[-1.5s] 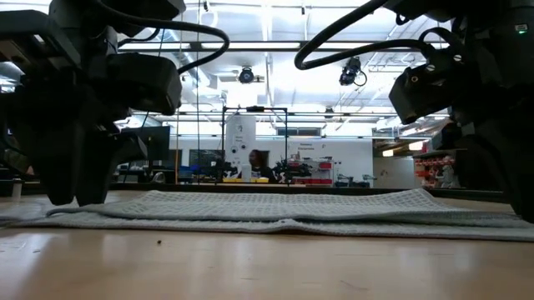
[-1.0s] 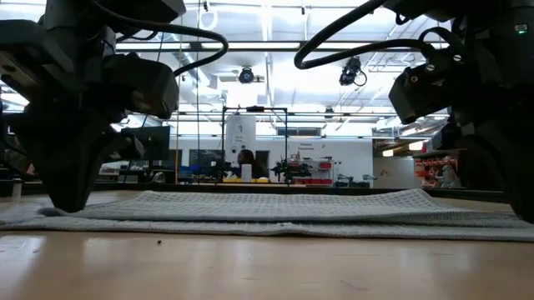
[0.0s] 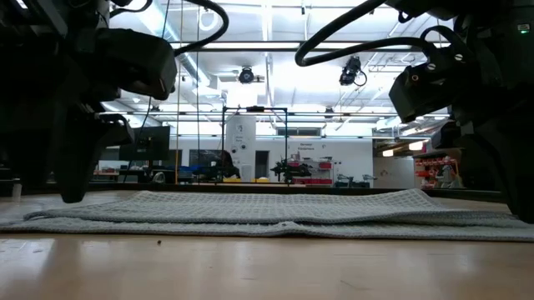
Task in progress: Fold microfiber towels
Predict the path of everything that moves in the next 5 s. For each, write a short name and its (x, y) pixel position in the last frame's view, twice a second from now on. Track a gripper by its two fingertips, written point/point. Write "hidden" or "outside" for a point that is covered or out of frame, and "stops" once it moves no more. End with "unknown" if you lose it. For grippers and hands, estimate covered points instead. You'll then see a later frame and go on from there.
gray waffle-weave towel: (278, 214) (279, 214) (281, 213) (283, 212) (285, 213) (287, 215) stops
robot's left gripper: (71, 201)/(34, 186) (73, 206)/(44, 193) (74, 205)/(47, 194) (74, 205)/(47, 194) (72, 206)/(45, 194) (71, 206)/(44, 195) (72, 207)/(44, 196) (104, 204)/(88, 194) (66, 194)/(34, 176) (76, 198)/(42, 186) (65, 218)/(25, 214)
robot's right gripper: (532, 225)/(531, 225) (531, 225)/(530, 225) (532, 194)/(532, 195) outside outside outside outside outside outside/(532, 198) outside/(503, 198) (523, 194)/(488, 197)

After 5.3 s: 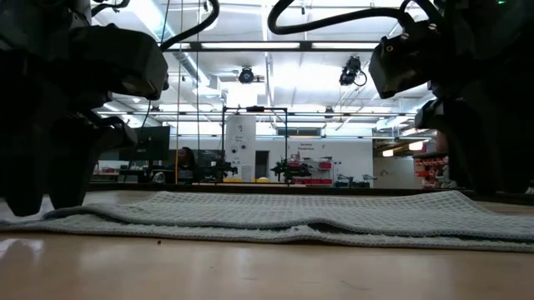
gray waffle-weave towel: (289, 217) (289, 217) (289, 217) (286, 216) (281, 215) (274, 214) (265, 214) (262, 216) (263, 220) stops
robot's left gripper: (69, 219)/(31, 216) (72, 219)/(52, 219) (61, 220)/(59, 220) (65, 186)/(65, 186) (46, 187)/(46, 187) (26, 161)/(26, 161) outside outside outside outside (140, 179)/(129, 167)
robot's right gripper: (517, 194)/(488, 197) (516, 194)/(486, 197) (513, 194)/(489, 197) (515, 194)/(487, 197) (516, 194)/(488, 197) (514, 194)/(490, 197) (517, 194)/(487, 197) (513, 196)/(487, 197) (517, 196)/(489, 197) (520, 196)/(487, 197) (444, 189)/(423, 194)

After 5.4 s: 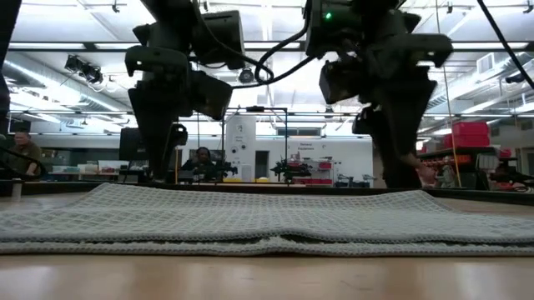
robot's left gripper: (159, 178)/(155, 164) (134, 193)/(131, 172) (125, 207)/(122, 187) (131, 204)/(130, 185) (149, 188)/(148, 168) (131, 205)/(129, 187) (137, 203)/(137, 182) (126, 214)/(126, 192) (129, 214)/(128, 193) (130, 215)/(129, 194) (127, 219)/(128, 197)
robot's right gripper: (403, 156)/(390, 169) (394, 139)/(382, 160) (398, 157)/(386, 178) (401, 177)/(388, 195) (399, 175)/(387, 193) (400, 172)/(388, 192) (400, 172)/(388, 191) (406, 170)/(395, 189) (409, 195)/(397, 212) (411, 197)/(398, 214) (407, 207)/(395, 223)

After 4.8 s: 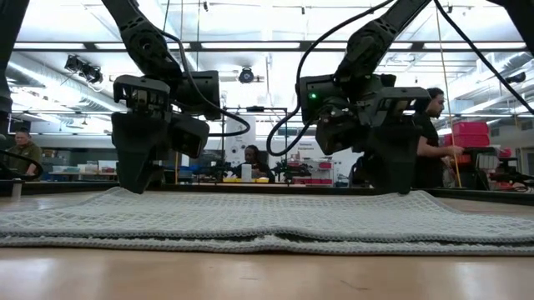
gray waffle-weave towel: (269, 220) (269, 220) (269, 220) (269, 220) (274, 214) (281, 203) (289, 194) (293, 187) (291, 186) (288, 189) (285, 194)
robot's left gripper: (129, 216)/(128, 195) (130, 221)/(132, 197) (133, 219)/(132, 209) (131, 217)/(131, 216) (146, 195)/(146, 195) (146, 165)/(146, 165) (136, 162)/(136, 162) (145, 131)/(145, 131) (105, 153)/(104, 152) (93, 158)/(93, 158) (84, 184)/(83, 184)
robot's right gripper: (406, 200)/(394, 216) (411, 211)/(400, 228) (405, 223)/(403, 225) (409, 222)/(408, 222) (419, 206)/(419, 206) (423, 177)/(423, 177) (429, 140)/(429, 140) (463, 131)/(463, 131) (461, 117)/(461, 117) (500, 158)/(500, 158) (504, 160)/(504, 160)

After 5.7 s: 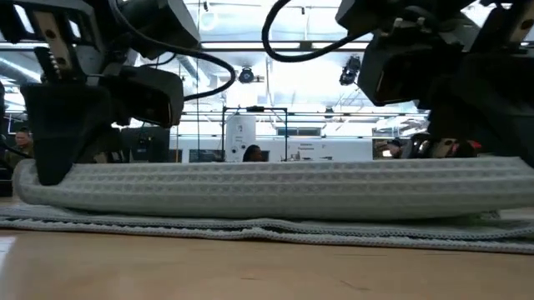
gray waffle-weave towel: (279, 201) (279, 209) (279, 216) stops
robot's left gripper: (48, 188)/(48, 187) (71, 203)/(71, 203) (81, 209)/(79, 205) (87, 188)/(71, 150) (120, 136)/(108, 91) (124, 143)/(114, 101) (103, 177)/(98, 142) (104, 165)/(111, 127) (111, 127)/(116, 97) (91, 149)/(92, 149) (92, 199)/(92, 199)
robot's right gripper: outside outside outside outside outside (481, 158)/(461, 188) (457, 152)/(462, 179) (531, 137)/outside outside outside outside

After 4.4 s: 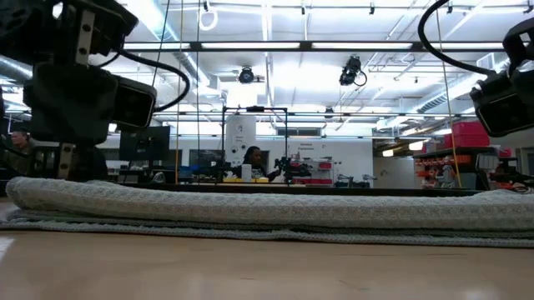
robot's left gripper: (87, 142)/(87, 142) (88, 199)/(88, 199) (92, 200)/(92, 200) (93, 202)/(93, 202) (94, 203)/(94, 203) (92, 205)/(92, 205) (95, 206)/(95, 206) (95, 206)/(95, 206) (97, 207)/(97, 207) stops
robot's right gripper: outside outside (481, 132)/(511, 185) (467, 116)/(494, 172) (529, 166)/outside (506, 182)/outside (523, 224)/outside (488, 220)/outside (494, 232)/outside (504, 242)/outside (490, 247)/(505, 256)

